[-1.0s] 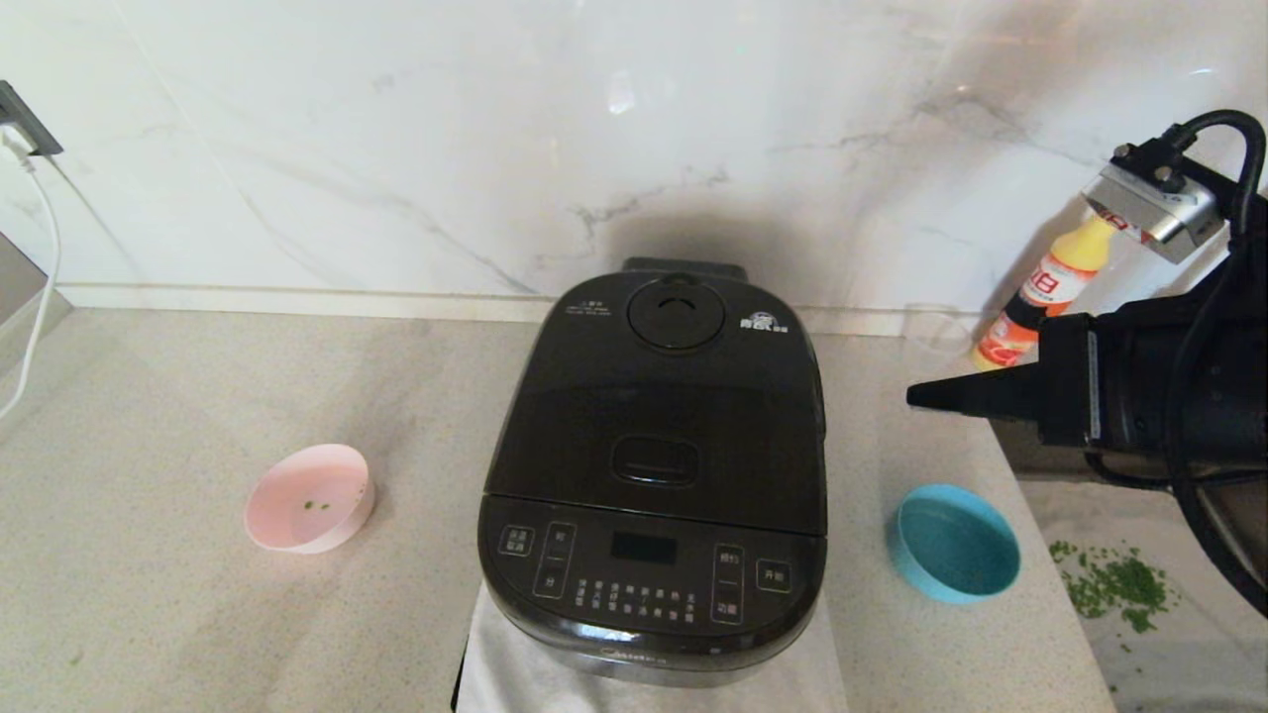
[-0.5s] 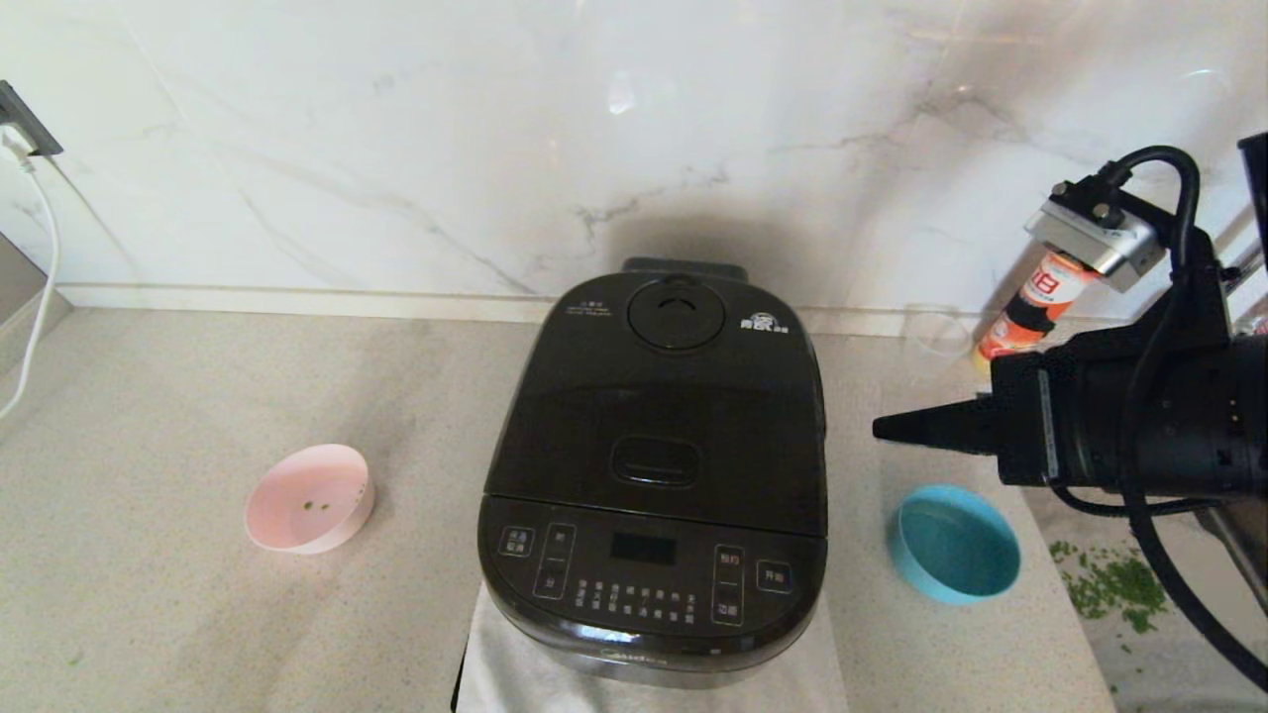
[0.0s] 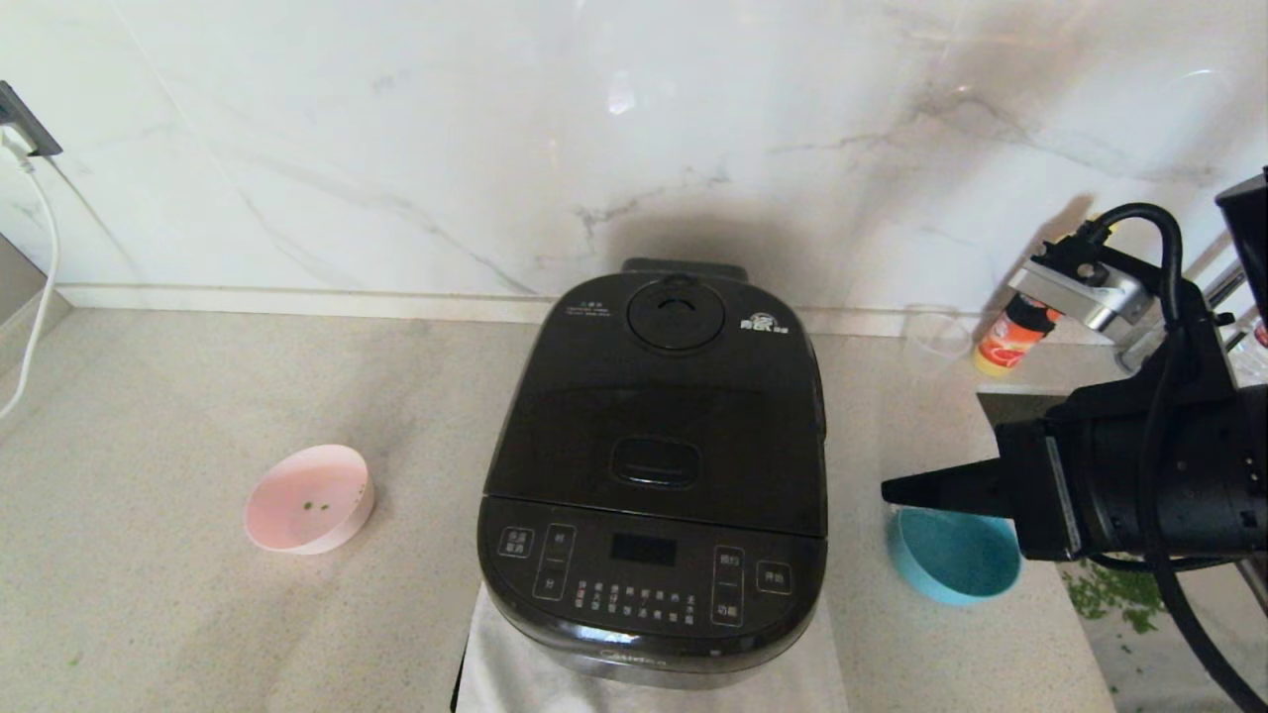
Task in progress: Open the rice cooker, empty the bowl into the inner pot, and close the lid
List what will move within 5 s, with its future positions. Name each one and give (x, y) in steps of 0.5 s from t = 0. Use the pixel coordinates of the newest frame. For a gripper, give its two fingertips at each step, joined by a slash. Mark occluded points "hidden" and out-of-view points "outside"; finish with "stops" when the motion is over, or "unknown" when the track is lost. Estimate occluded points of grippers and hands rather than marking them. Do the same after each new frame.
right gripper: (882, 487)/(884, 495) (859, 554)/(861, 564) (835, 580)/(838, 590) (823, 581)/(827, 590) (817, 573)/(821, 581) (811, 565)/(815, 573) (805, 568)/(809, 576) (800, 573)/(804, 581) (798, 577)/(802, 585) stops

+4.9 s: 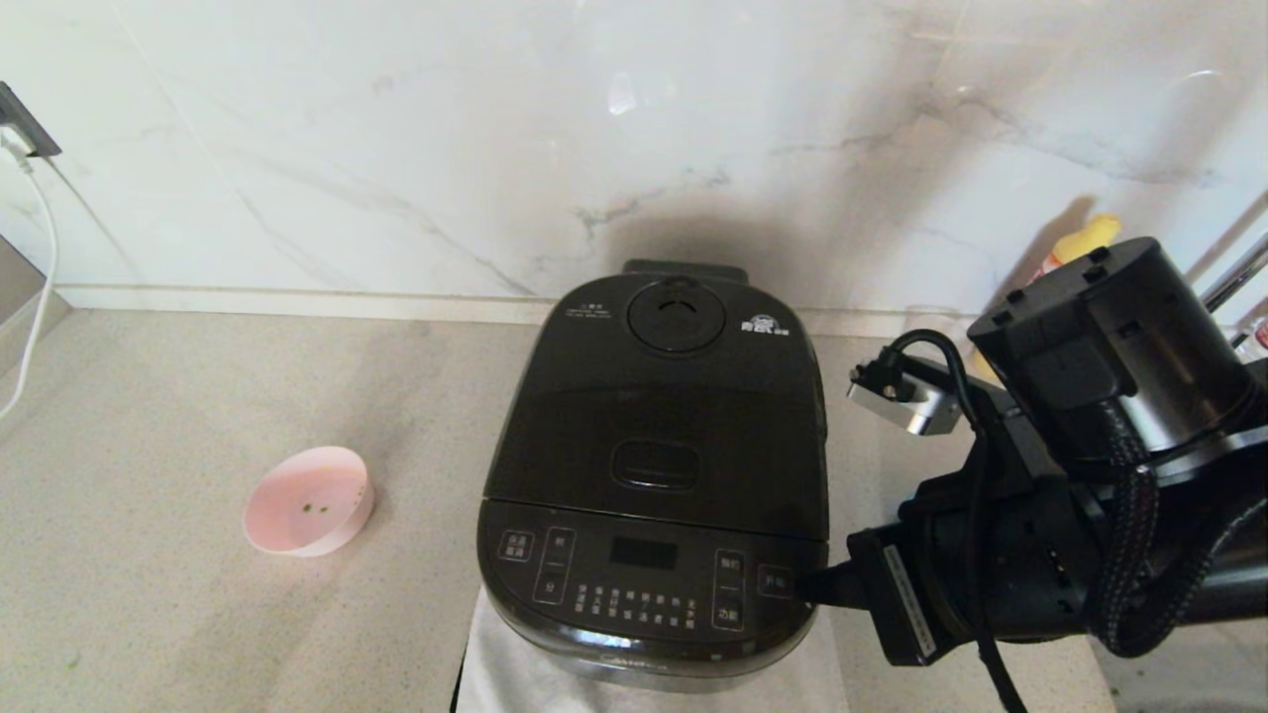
right gripper: (795, 584)/(798, 592) (785, 585)/(789, 593) (776, 582)/(780, 590) (760, 577)/(764, 585) (757, 571)/(761, 579) (755, 574)/(759, 582) (757, 563)/(761, 570) (779, 497)/(782, 505) (950, 369)/(953, 377) outside outside

